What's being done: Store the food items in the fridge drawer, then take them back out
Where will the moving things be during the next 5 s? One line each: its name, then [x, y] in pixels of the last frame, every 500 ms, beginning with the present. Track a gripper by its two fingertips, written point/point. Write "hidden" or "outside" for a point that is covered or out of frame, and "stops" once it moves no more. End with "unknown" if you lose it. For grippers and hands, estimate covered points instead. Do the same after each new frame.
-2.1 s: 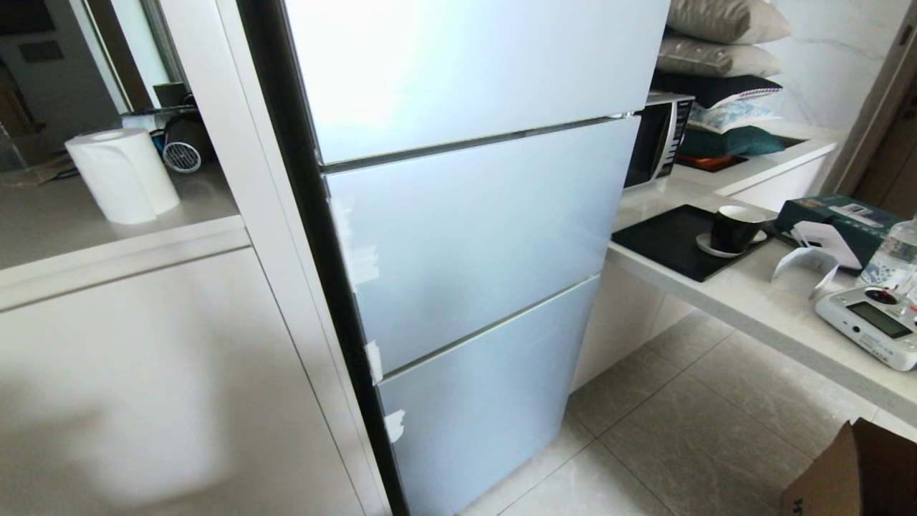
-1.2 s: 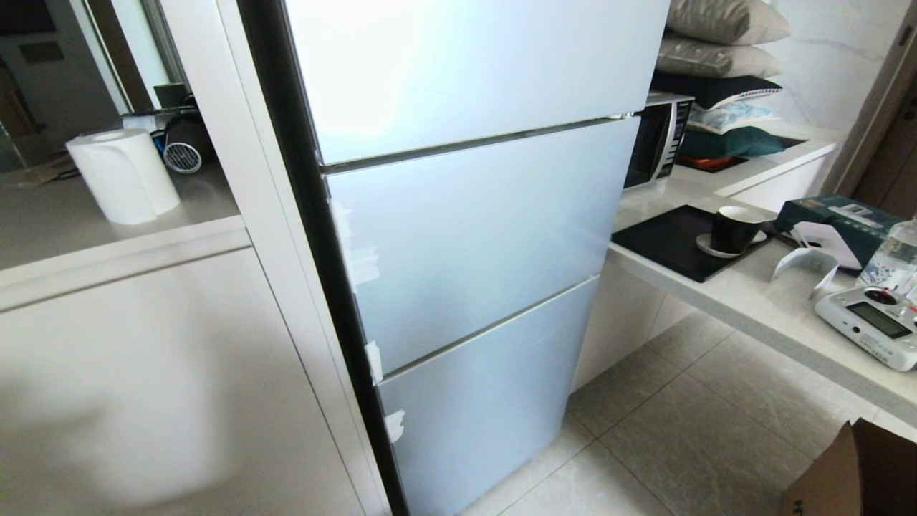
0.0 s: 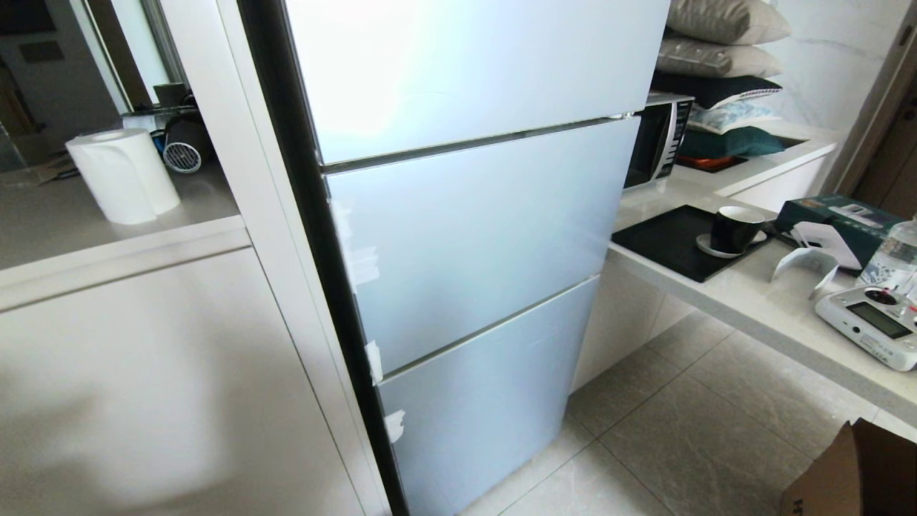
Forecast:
robot's left gripper: outside [13, 389]/[14, 388] [205, 248]/[205, 245] [266, 228]/[266, 225] [307, 221]/[307, 219] [310, 219]/[310, 217] [312, 221]/[313, 219] [319, 222]/[320, 220] [333, 223]/[333, 221] [342, 225]/[343, 223] [353, 230]/[354, 228]

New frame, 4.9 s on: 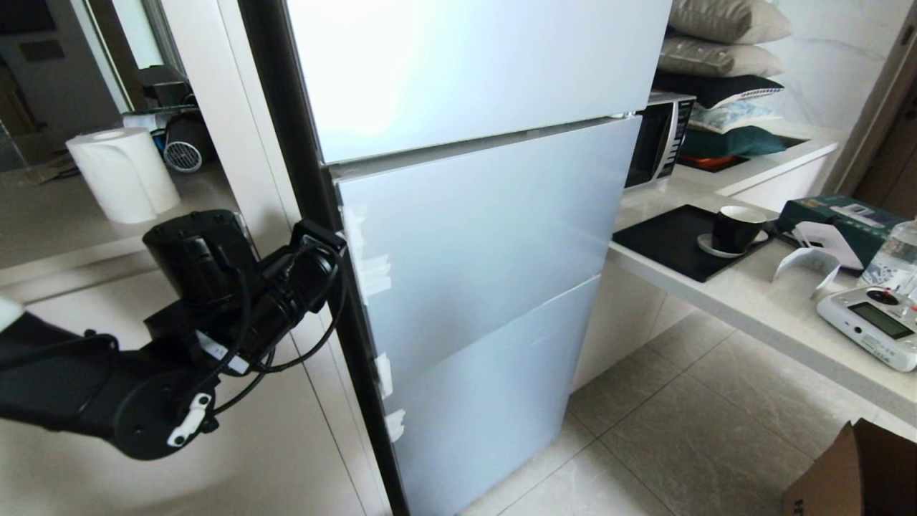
silver fridge door: [491, 245] [498, 250] [517, 265] [600, 299] [746, 292] [750, 281] [754, 270] stops
robot's left gripper: [352, 230]/[353, 228] [357, 252]/[358, 250] [393, 289]/[394, 287] [424, 358]/[426, 357] [343, 271]/[345, 272] [35, 214]/[39, 214] [42, 472]/[46, 473] outside outside outside outside

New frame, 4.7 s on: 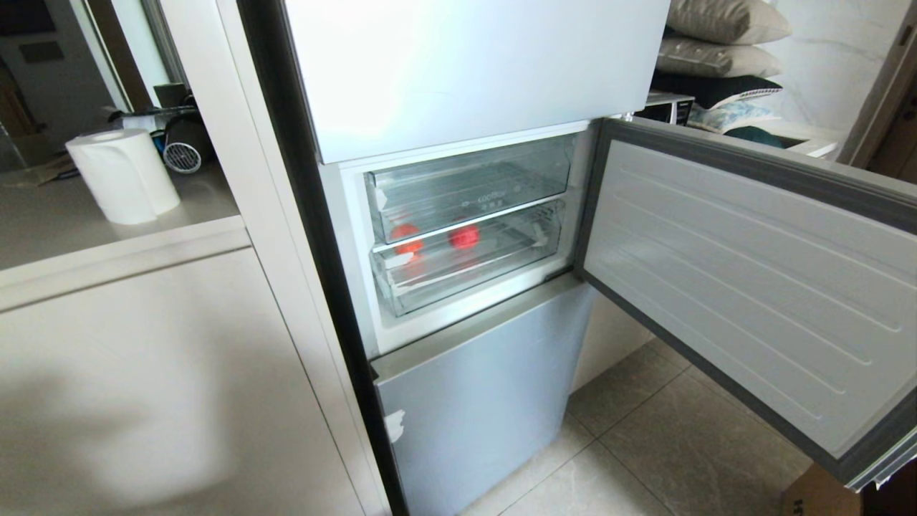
silver fridge door: [757, 271] [757, 271] [757, 271] [797, 284] [857, 287] [900, 347] hidden hidden hidden hidden hidden
clear plastic fridge drawer: [468, 257] [468, 257] [468, 257] [519, 255] [646, 267] [747, 289] [756, 291] stops
red round fruit: [464, 234] [464, 234] [464, 234] [510, 235] [626, 245] [720, 264] [729, 265] stops
small orange pumpkin: [405, 239] [405, 239] [405, 239] [452, 237] [565, 241] [649, 253] [656, 253] stops
robot's right gripper: outside outside outside outside outside outside outside [789, 347]/[791, 347] [688, 317]/[696, 317] [647, 313]/[685, 311] [630, 294]/[678, 292]

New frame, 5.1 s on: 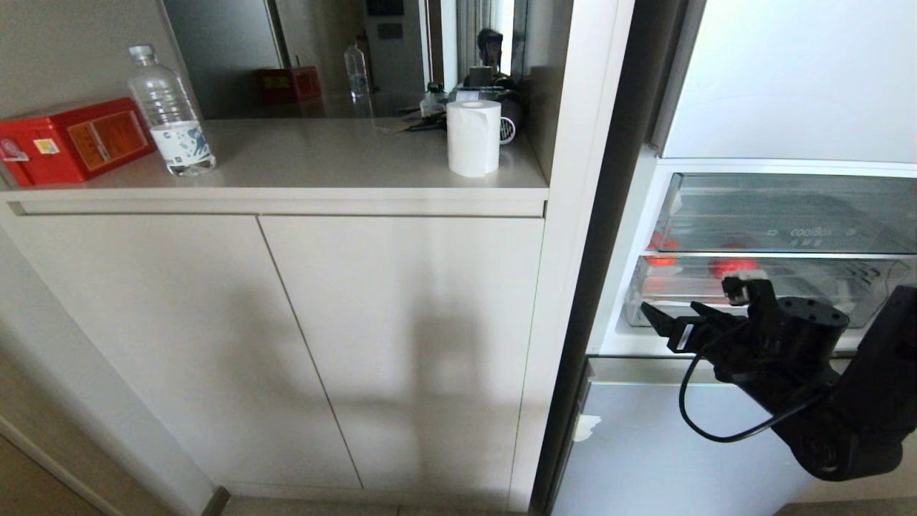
silver fridge door: hidden hidden [910, 378] [908, 368] [907, 364] [907, 364] [907, 364] hidden hidden hidden [904, 353]
robot's right gripper: [630, 287]/[681, 286] [626, 275]/[679, 274] [623, 262]/[677, 262] [620, 262]/[674, 262] [628, 263]/[664, 263] [627, 265]/[628, 265] [631, 276]/[632, 276] [650, 301]/[651, 301] [677, 279]/[678, 279] [706, 237]/[707, 238] [712, 250]/[714, 250]

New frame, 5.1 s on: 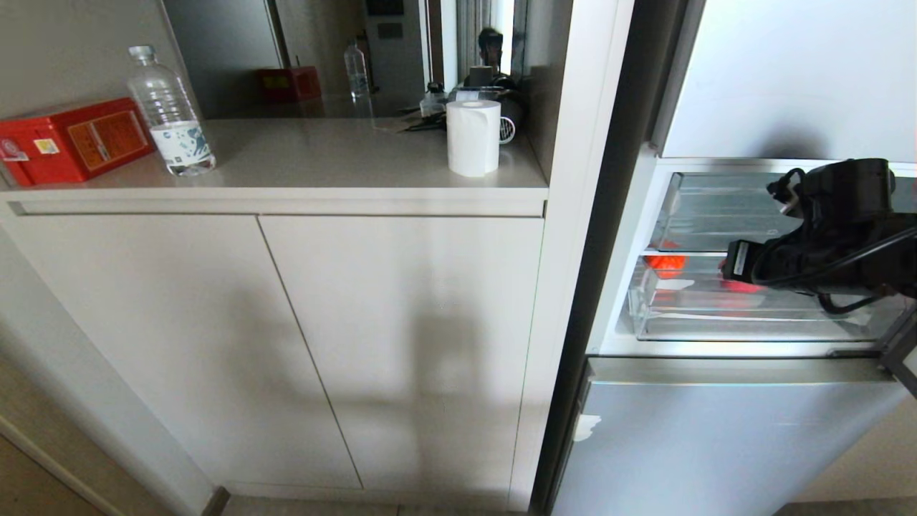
clear plastic fridge drawer: [769, 298] [769, 298] [772, 301] [777, 307] [781, 311] [784, 315] [792, 325] [801, 336] [810, 349] [815, 356] [817, 358]
red round fruit: [744, 272] [744, 272] [748, 277] [757, 286] [762, 291] [767, 296] [781, 310] [795, 324] [810, 338] [820, 346] [824, 349]
small orange pumpkin: [665, 259] [665, 259] [667, 264] [673, 271] [676, 274] [680, 278] [689, 290] [699, 302] [710, 314] [716, 322] [718, 325]
robot's right gripper: [711, 248]/[712, 249] [696, 246]/[698, 246] [690, 241]/[691, 241] [715, 257]/[716, 257] [733, 249]/[735, 249] [742, 264]/[744, 265] [762, 286]/[764, 287] [783, 305]/[784, 305] [808, 330]/[810, 330] [836, 331]/[837, 331] [789, 301]/[820, 303]

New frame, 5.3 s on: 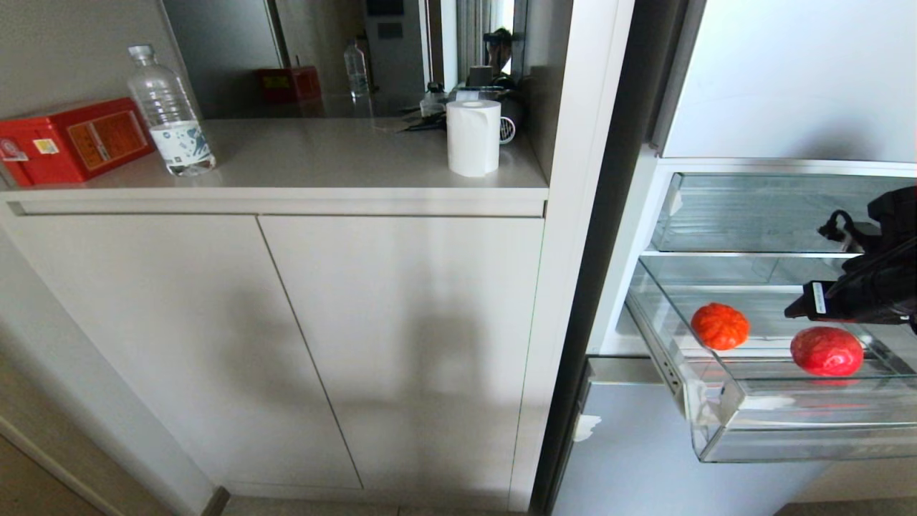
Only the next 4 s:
silver fridge door: [904, 353] [904, 353] [904, 353] [904, 353] [904, 353] [904, 353] [904, 353] [901, 348] [862, 298]
clear plastic fridge drawer: [818, 360] [818, 360] [818, 360] [818, 360] [818, 360] [818, 360] [818, 360] [809, 357] [704, 327]
red round fruit: [827, 351] [827, 351] [827, 351] [824, 351] [845, 343] [888, 327] hidden hidden hidden
small orange pumpkin: [719, 327] [719, 327] [719, 327] [719, 327] [719, 327] [719, 327] [719, 327] [711, 325] [620, 305]
robot's right gripper: [776, 293]/[825, 295] [779, 297]/[846, 300] [770, 314]/[843, 319] [765, 327]/[833, 331] [778, 318]/[830, 322] [822, 290]/[883, 294] [898, 302]/outside outside outside

